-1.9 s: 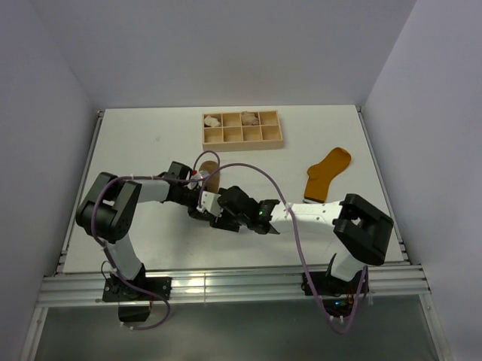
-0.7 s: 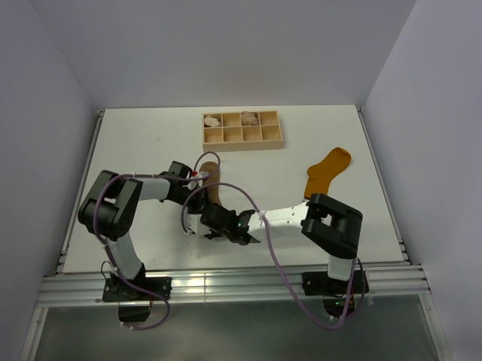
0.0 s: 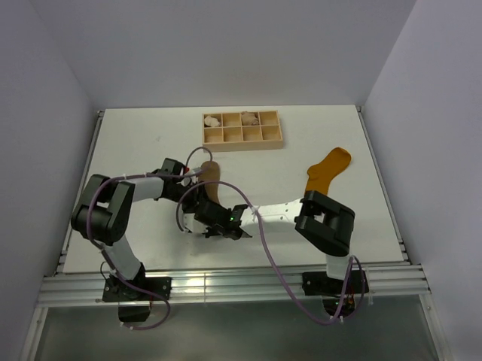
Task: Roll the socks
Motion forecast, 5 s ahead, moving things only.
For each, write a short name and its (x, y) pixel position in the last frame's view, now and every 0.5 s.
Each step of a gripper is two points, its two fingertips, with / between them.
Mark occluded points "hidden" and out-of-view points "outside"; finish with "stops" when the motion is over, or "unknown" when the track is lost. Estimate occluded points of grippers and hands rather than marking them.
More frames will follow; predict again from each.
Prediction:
brown sock: (210, 192) (207, 191) (205, 191) (204, 191) (205, 194) (207, 197) (209, 200) (210, 202) (212, 204) stops
robot's left gripper: (209, 218)/(216, 214) (189, 201)/(200, 194) (157, 184)/(170, 178) (152, 181)/(167, 180) (159, 176)/(173, 181) (217, 219)/(227, 230) (208, 219)/(222, 227) (201, 217)/(216, 222) (204, 227)/(217, 232) (209, 218)/(223, 226) (211, 224)/(224, 231)
robot's right gripper: (223, 222)/(222, 218) (217, 221)/(217, 218) (214, 221)/(214, 218) (214, 221)/(213, 219) (214, 221)/(213, 219) (215, 225)/(214, 224) (215, 226)/(215, 225) (218, 230)/(218, 229) stops

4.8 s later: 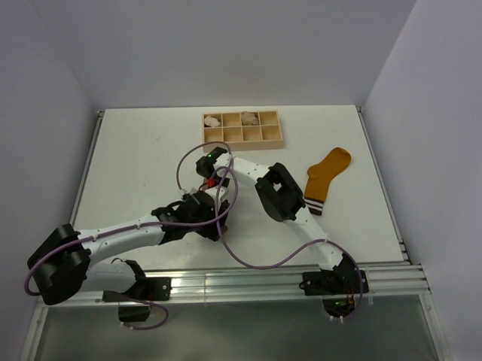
brown sock: (213, 205) (214, 205) (214, 205) (215, 205) (215, 206) (224, 203) (228, 201) (228, 200) (228, 199) (229, 198) (231, 196)
robot's left gripper: (210, 224)/(223, 231) (212, 225)/(225, 231) (212, 225)/(225, 231) (212, 226)/(224, 231) (213, 228)/(227, 234) (211, 218)/(225, 224) (220, 211)/(232, 219) (225, 216)/(236, 225) (230, 220)/(239, 229) (235, 222)/(237, 224) (238, 221)/(239, 222)
robot's right gripper: (221, 232)/(221, 231) (221, 232)/(221, 231) (221, 232)/(221, 231) (221, 232)/(221, 232) (222, 234)/(223, 233) (233, 229)/(234, 228) (240, 226)/(241, 225) (240, 226)/(241, 225) (240, 226)/(241, 225) (242, 224)/(243, 224) (243, 216)/(246, 212)

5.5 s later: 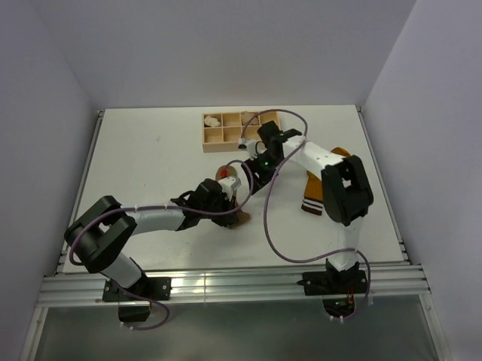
robot's left gripper: (235, 219)/(237, 220) (234, 212)/(235, 212) (237, 213)/(238, 212) (240, 212)/(240, 211) (243, 213)/(246, 209) (235, 202)/(246, 199) (237, 212)/(251, 213) (241, 207)/(256, 210) (241, 207)/(255, 211) (245, 207)/(257, 210) (248, 208)/(249, 208)
robot's right gripper: (251, 193)/(260, 187) (254, 193)/(266, 193) (245, 199)/(254, 203) (243, 208)/(250, 213) (248, 209)/(248, 209) (251, 200)/(251, 200) stops

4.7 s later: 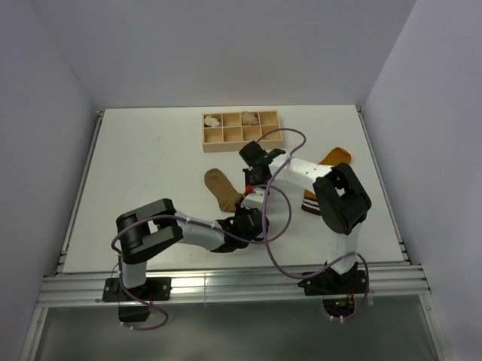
brown sock: (226, 192) (224, 191) (223, 190) (224, 190) (224, 190) (226, 189) (231, 186) stops
robot's left gripper: (247, 208)/(251, 209) (246, 204)/(246, 205) (242, 203)/(242, 203) (240, 204)/(240, 204) (240, 204)/(240, 204) (240, 204)/(240, 204) (234, 204)/(241, 203) (244, 203)/(253, 205) (245, 202)/(256, 205) (247, 200)/(260, 203) (253, 202)/(254, 202)
robot's right gripper: (249, 202)/(249, 202) (243, 198)/(252, 200) (250, 184)/(260, 188) (245, 189)/(254, 195) (243, 194)/(250, 201) (243, 197)/(243, 197) (251, 188)/(251, 188) (255, 193)/(255, 193) stops

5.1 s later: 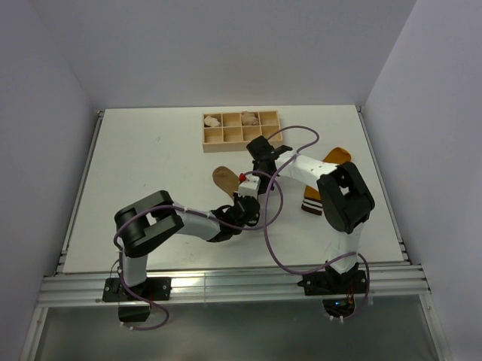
brown sock: (234, 186) (234, 186) (236, 184) (236, 183) (239, 180) (243, 178) stops
robot's left gripper: (254, 202)/(254, 202) (252, 199)/(252, 199) (247, 198)/(248, 198) (247, 199)/(247, 199) (248, 199)/(248, 199) (242, 200)/(248, 199) (244, 202)/(252, 203) (247, 194)/(261, 198) (253, 190)/(266, 194) (256, 192)/(259, 193) (258, 193)/(258, 193)

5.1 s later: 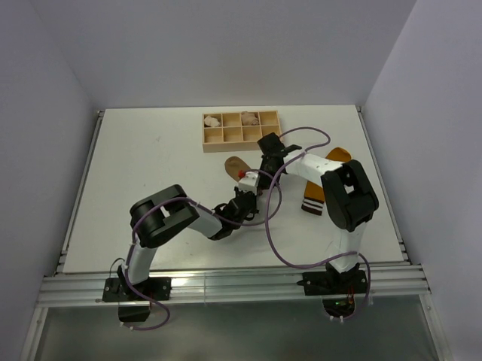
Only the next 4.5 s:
brown sock: (246, 177) (246, 176) (248, 175) (250, 174) (252, 174) (255, 173) (256, 171) stops
robot's left gripper: (257, 193)/(257, 193) (257, 193)/(257, 193) (257, 193)/(257, 193) (256, 193)/(256, 193) (258, 194)/(258, 194) (260, 194)/(260, 194) (261, 195)/(261, 195) (248, 196)/(255, 197) (243, 191)/(251, 192) (257, 180)/(270, 185)
robot's right gripper: (258, 188)/(260, 189) (255, 189)/(266, 195) (258, 188)/(267, 194) (260, 183)/(267, 189) (261, 187)/(266, 193) (262, 185)/(267, 191) (264, 187)/(264, 187) (271, 175)/(271, 175) stops

